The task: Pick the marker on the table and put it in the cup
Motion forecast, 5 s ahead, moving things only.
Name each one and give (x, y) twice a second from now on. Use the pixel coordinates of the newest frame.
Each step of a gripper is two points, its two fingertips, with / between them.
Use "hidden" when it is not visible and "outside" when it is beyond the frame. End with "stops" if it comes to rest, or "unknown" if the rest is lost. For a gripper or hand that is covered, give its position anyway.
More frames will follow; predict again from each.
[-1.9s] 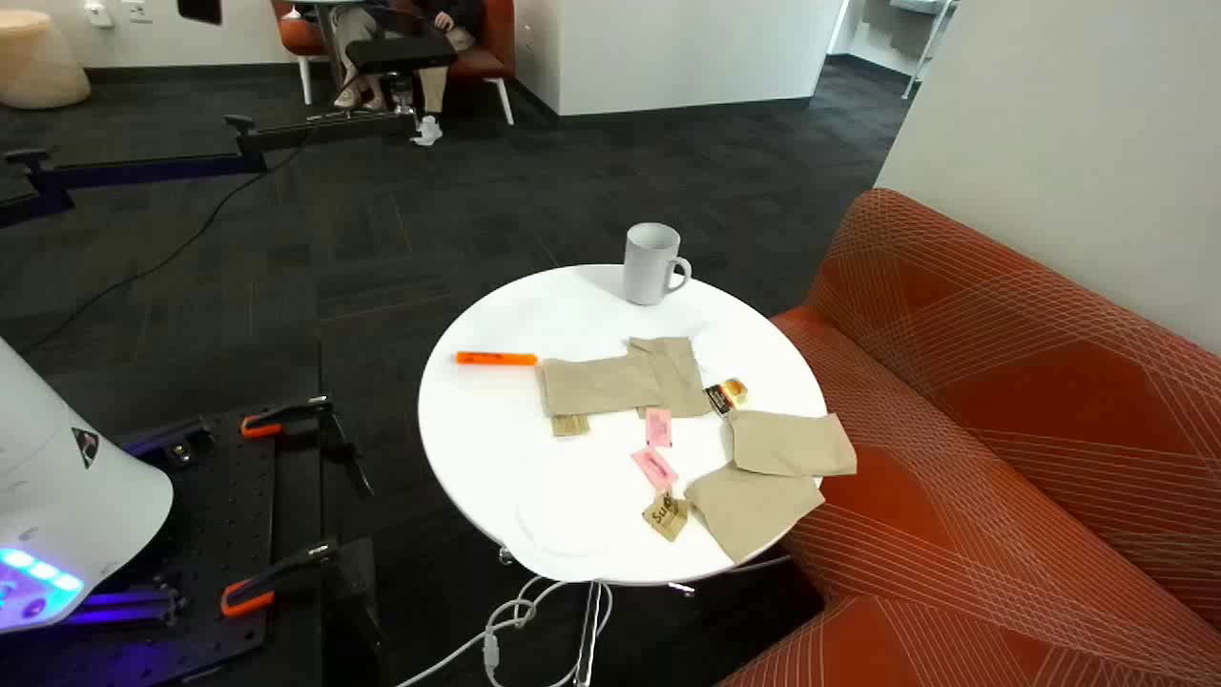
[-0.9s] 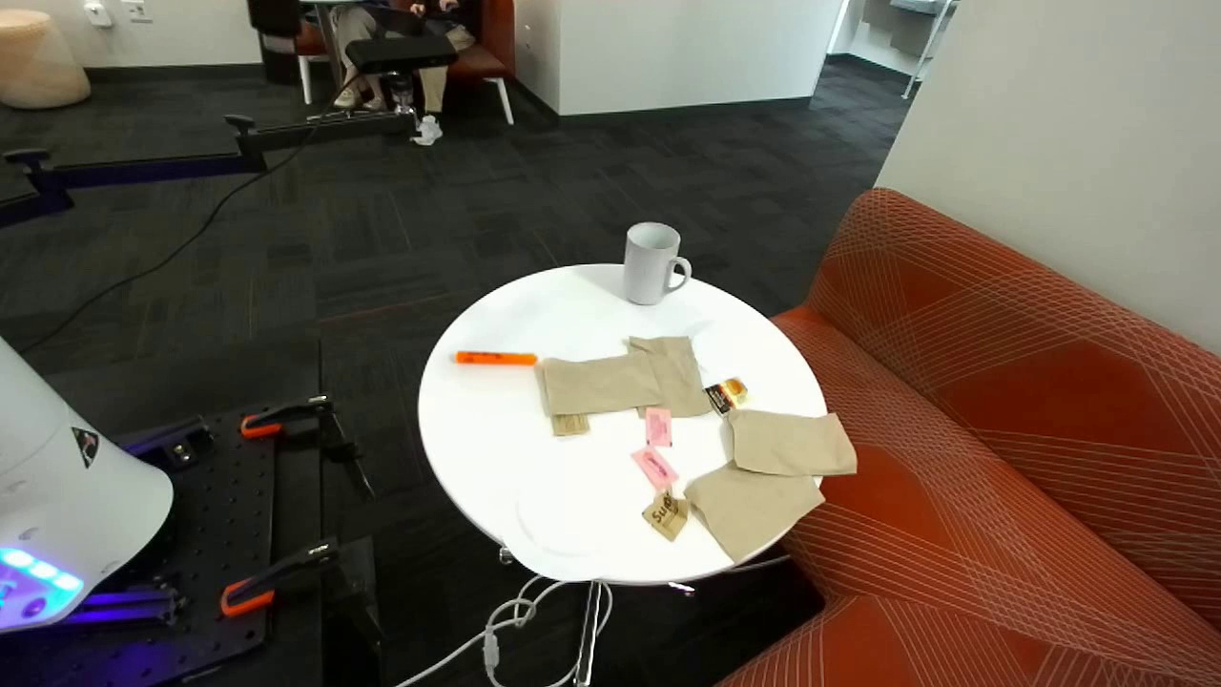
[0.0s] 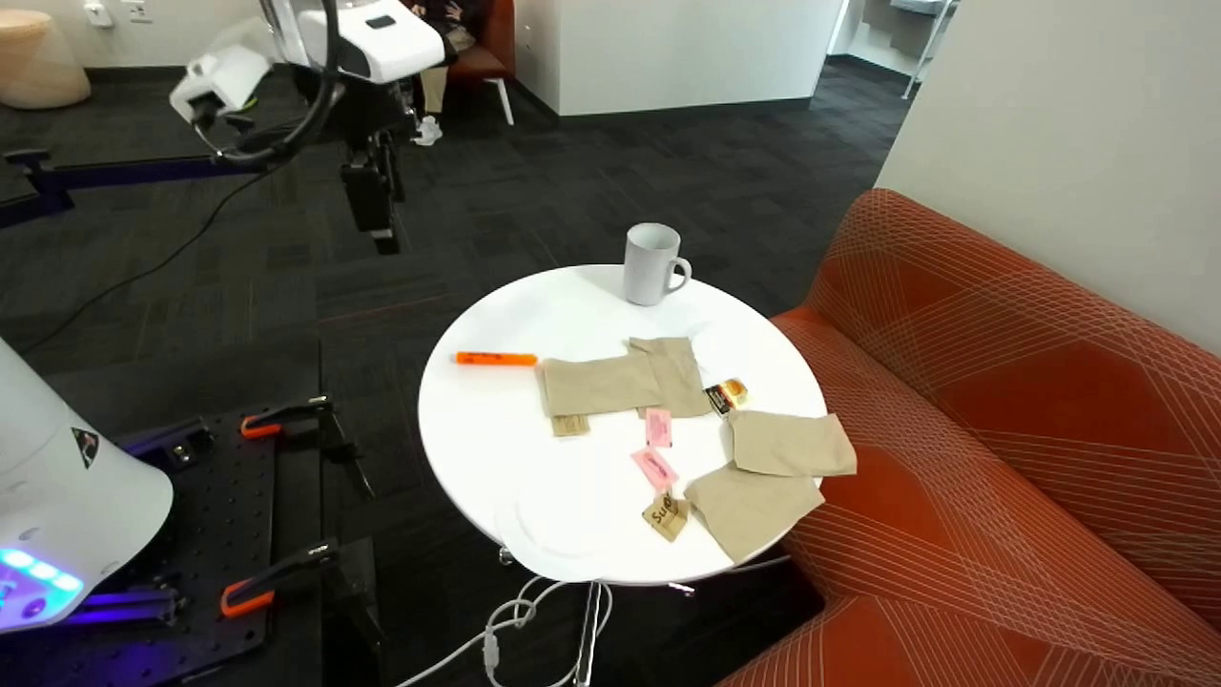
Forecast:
orange marker: (496, 359) (496, 359) (496, 359) (496, 359) (496, 359) (496, 359) (496, 359) (502, 333) (532, 260) (583, 205) (599, 193)
gripper: (391, 248)/(394, 200) (429, 293)/(429, 246) (456, 330)/(458, 285) (479, 360)/(485, 318) (498, 367)/(504, 328) (508, 370)/(511, 342) (513, 364)/(514, 356) (518, 340)/(519, 333) (548, 265)/(547, 257) (602, 209)/(599, 202) (617, 197)/(614, 191)

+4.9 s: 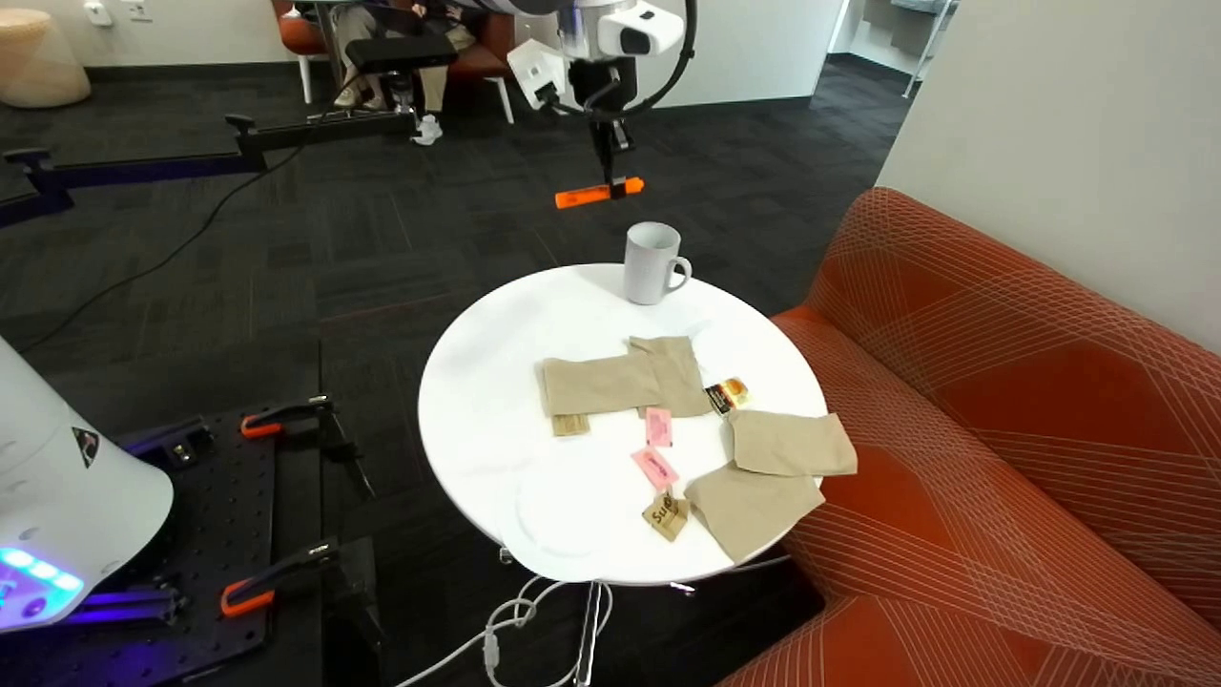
orange marker: (599, 193) (599, 193) (595, 195) (606, 177) (628, 145) (631, 133) (637, 137) (645, 164) (654, 192) (658, 221) (657, 248)
gripper: (617, 197)/(614, 191) (617, 197)/(613, 191) (612, 195)/(606, 187) (625, 174)/(618, 166) (643, 133)/(634, 126) (642, 130)/(633, 122) (664, 98)/(653, 91) (681, 117)/(670, 114) (681, 149)/(670, 147) (675, 172)/(664, 170) (677, 191)/(666, 188)

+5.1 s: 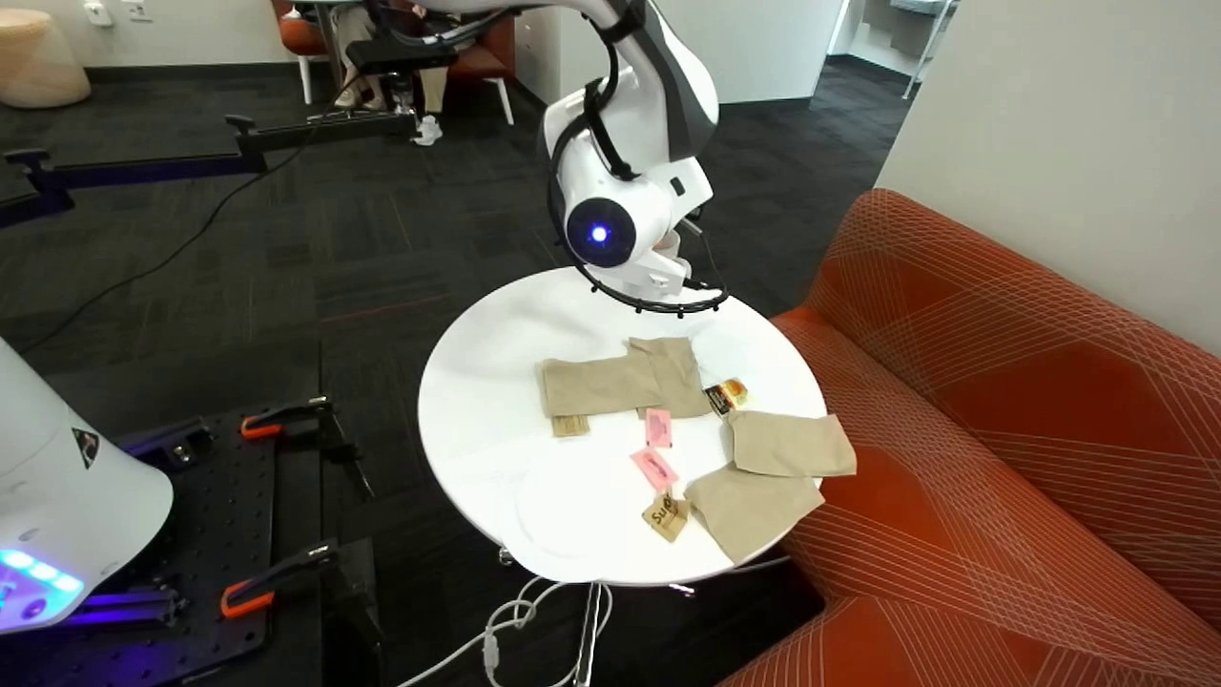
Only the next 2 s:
gripper: (673, 193)/(662, 190) (657, 197)/(646, 195) (667, 202)/(638, 195) (681, 183)/(629, 171) (686, 120)/(630, 112)

